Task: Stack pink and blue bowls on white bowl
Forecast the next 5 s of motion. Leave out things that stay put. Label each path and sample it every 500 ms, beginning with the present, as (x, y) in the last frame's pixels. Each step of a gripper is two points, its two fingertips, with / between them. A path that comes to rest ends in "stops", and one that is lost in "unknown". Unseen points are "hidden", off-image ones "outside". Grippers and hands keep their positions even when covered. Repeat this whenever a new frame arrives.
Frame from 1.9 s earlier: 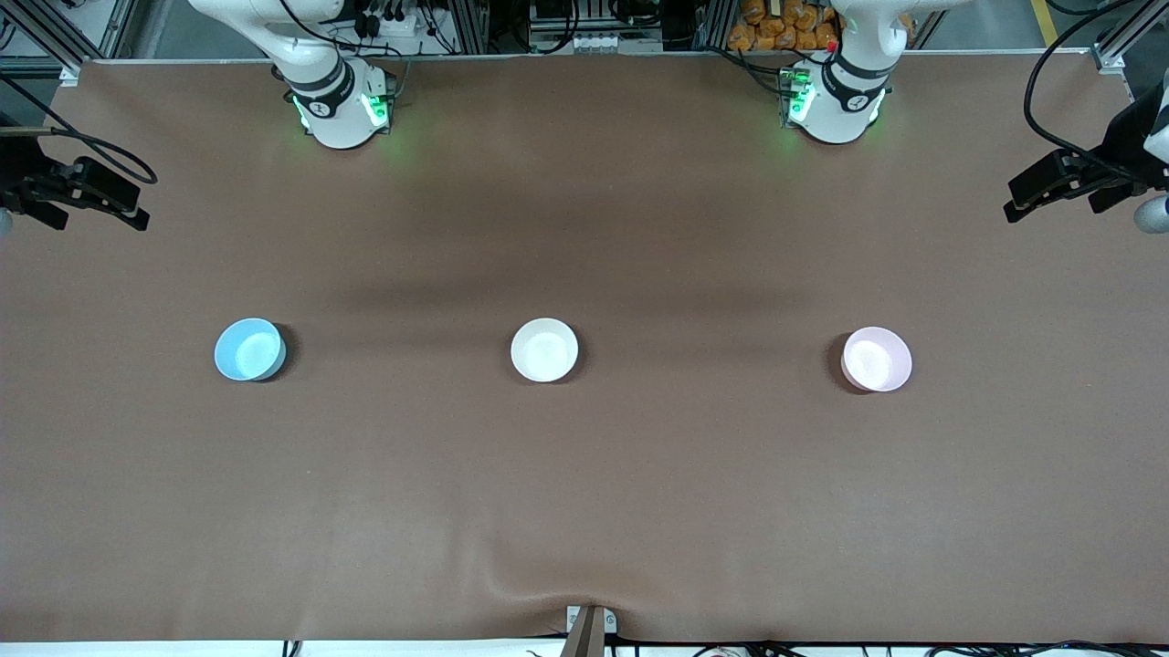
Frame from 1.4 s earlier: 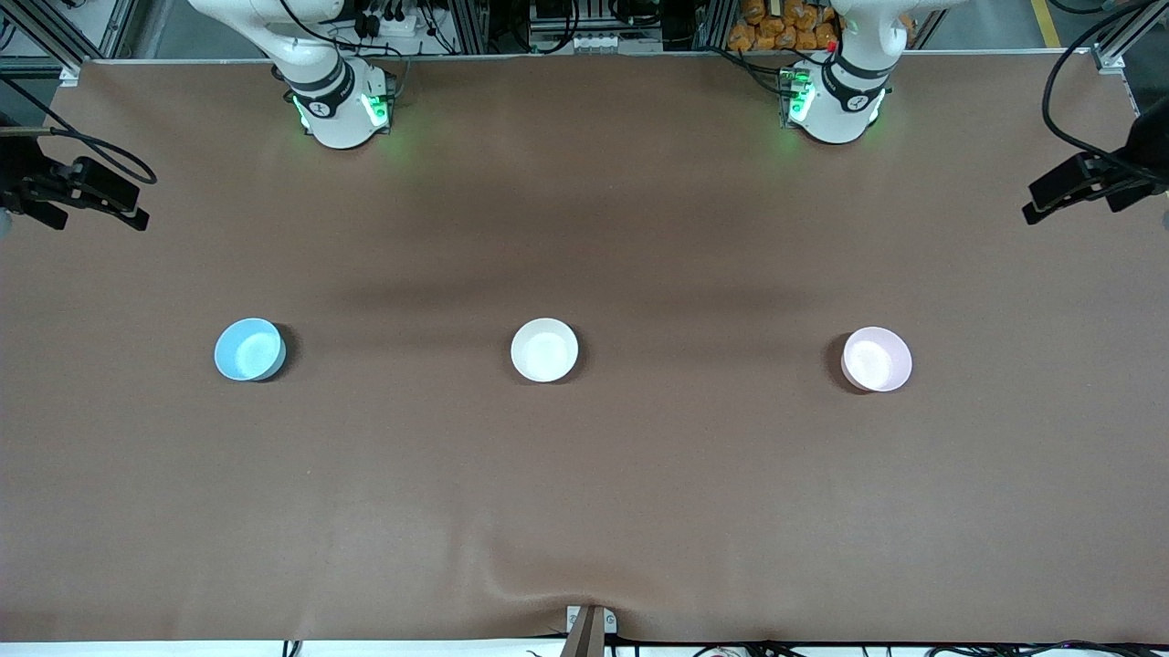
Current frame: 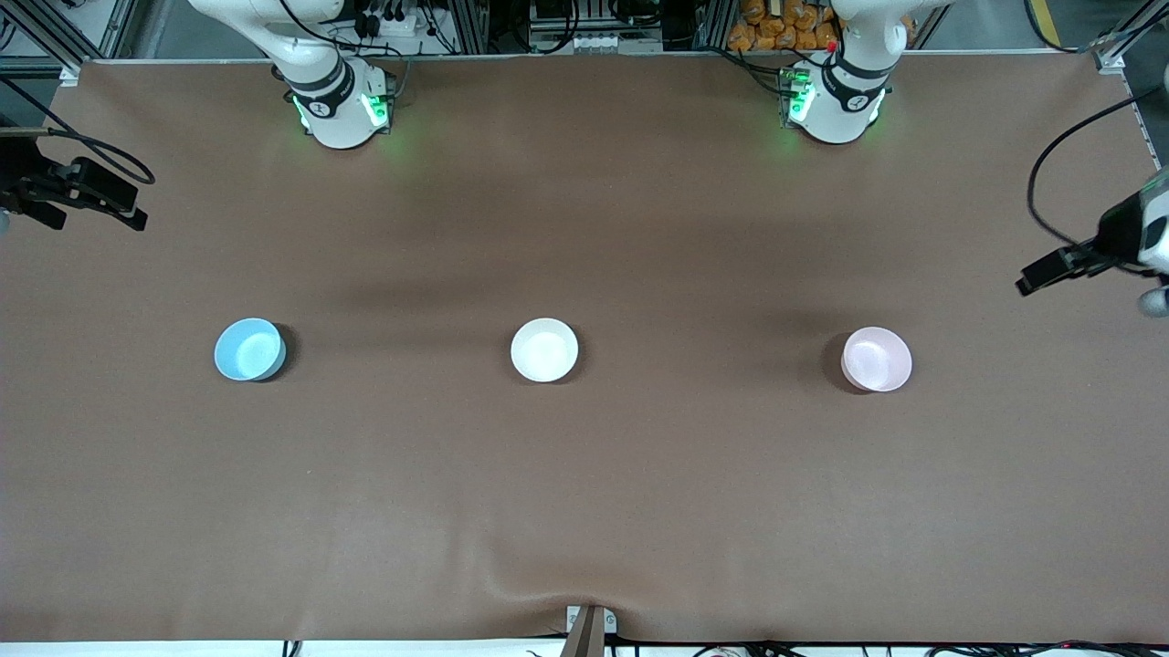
pink bowl: (877, 360) (877, 360) (877, 360) (877, 360) (877, 360) (878, 360) (880, 360) (877, 359) (860, 356) (791, 347) (663, 338)
robot's left gripper: (1024, 290)/(1083, 271) (958, 315)/(1011, 301) (935, 321)/(987, 309) (907, 345)/(954, 333) (899, 352)/(937, 342) (900, 353)/(914, 349) (901, 353)/(905, 352) (908, 359)/(910, 359) (892, 348)/(894, 348) (823, 340)/(825, 340) (689, 325)/(691, 325)

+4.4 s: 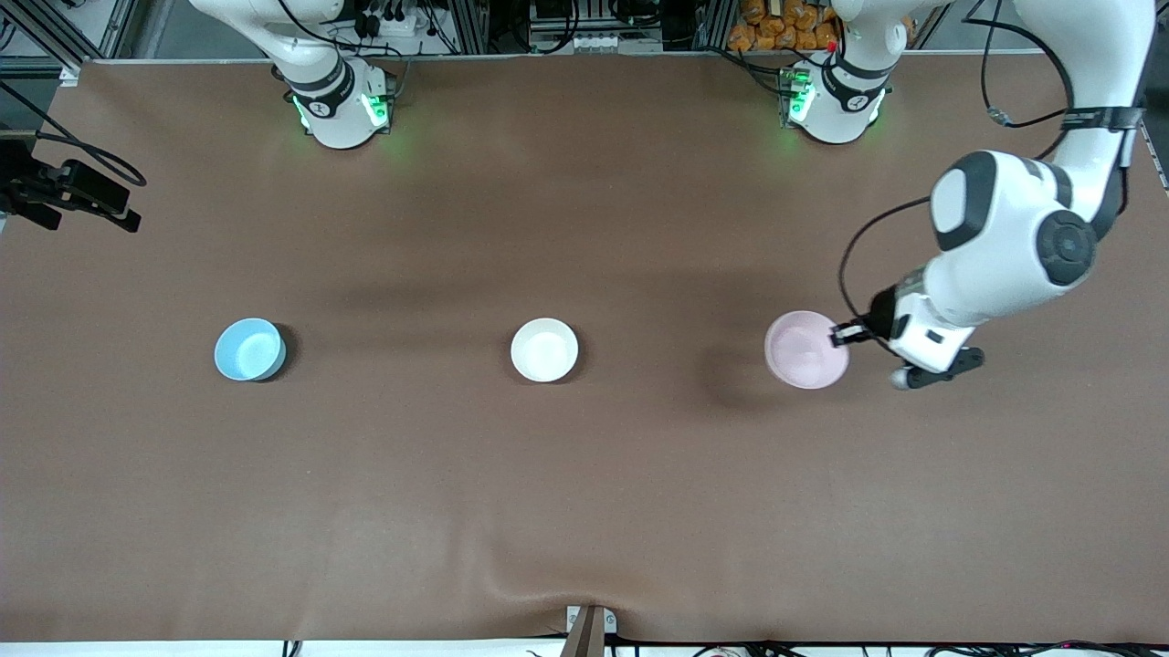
pink bowl: (806, 349) (676, 338) (591, 349) (565, 348) (549, 345) stops
robot's left gripper: (835, 342)/(837, 341) (702, 325)/(704, 324) (614, 337)/(616, 336) (569, 327)/(571, 327) (565, 329)/(566, 329) (566, 329)/(567, 329) (559, 352)/(589, 338) (686, 343)/(736, 309) (860, 312)/(918, 278) (978, 268)/(1043, 241) (1009, 236)/(1081, 219)
robot's right gripper: (61, 223)/(134, 225) (62, 223)/(134, 225) (62, 224)/(135, 226) (64, 226)/(137, 228) (70, 231)/(141, 233) (98, 261)/(164, 264) (89, 315)/(146, 313) (139, 345)/(184, 343) (158, 351)/(198, 349) (187, 347)/(215, 347) (212, 344)/(223, 344)

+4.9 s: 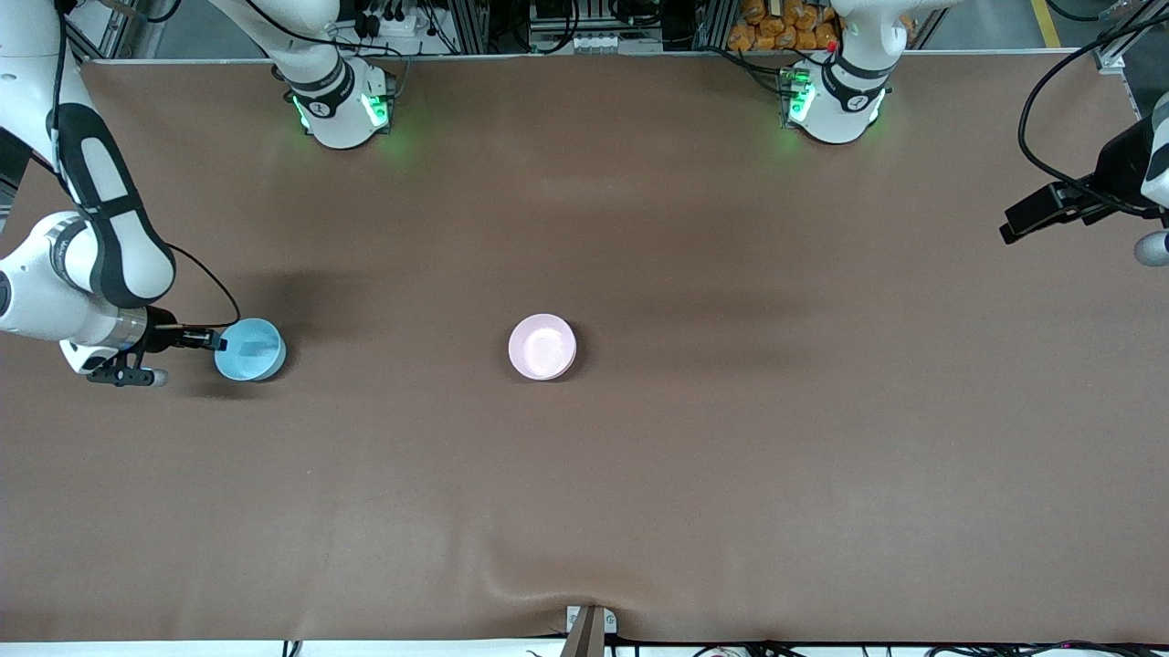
blue bowl: (250, 349) (250, 349) (266, 336) (384, 342) (463, 342) (520, 338) (540, 338) stops
robot's left gripper: (1007, 237)/(1079, 219) (1010, 234)/(1083, 218) (1008, 225)/(1082, 210) (1001, 223)/(1075, 209) (1001, 216)/(1076, 203) (1002, 216)/(1076, 202) (1003, 216)/(1078, 202) (1005, 213)/(1079, 198) stops
robot's right gripper: (211, 344)/(223, 344) (219, 343)/(220, 343) (233, 331)/(234, 331) (350, 331)/(351, 331) (464, 323)/(465, 323) (498, 321)/(499, 321) (514, 319)/(514, 319) (514, 323)/(515, 323) (504, 316)/(529, 333) (424, 338)/(466, 367) (272, 361)/(326, 372)

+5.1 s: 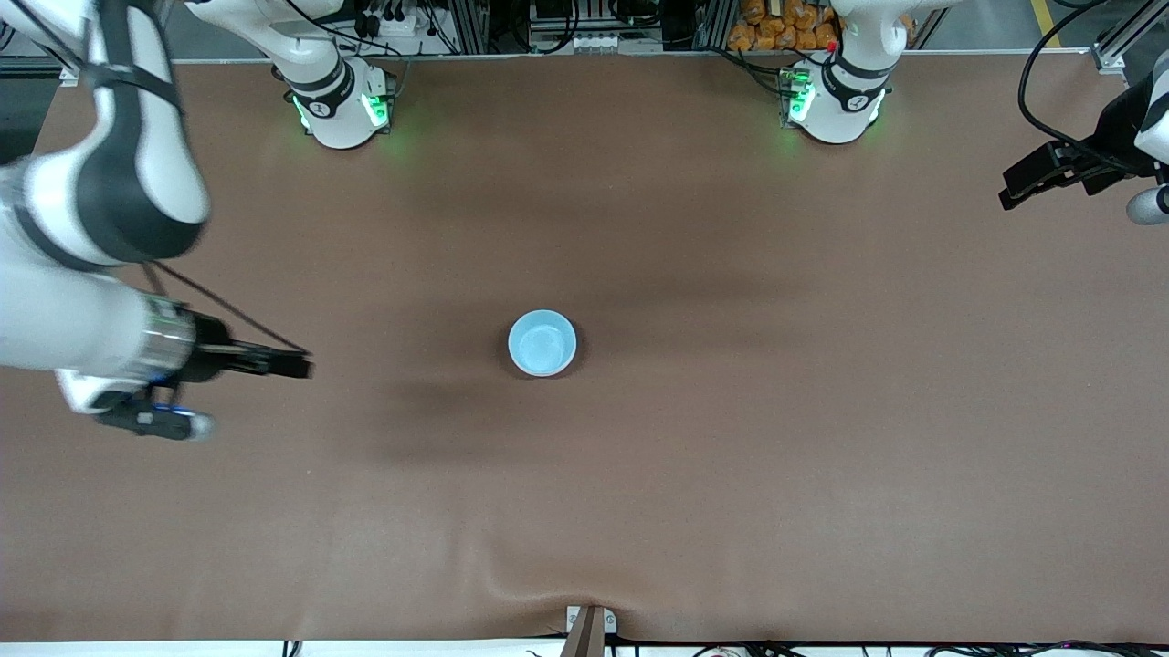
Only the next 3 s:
robot's right gripper: (248, 359)/(304, 369) (130, 297)/(199, 301) (135, 242)/(204, 245) (122, 238)/(194, 238) (129, 238)/(203, 236) stops

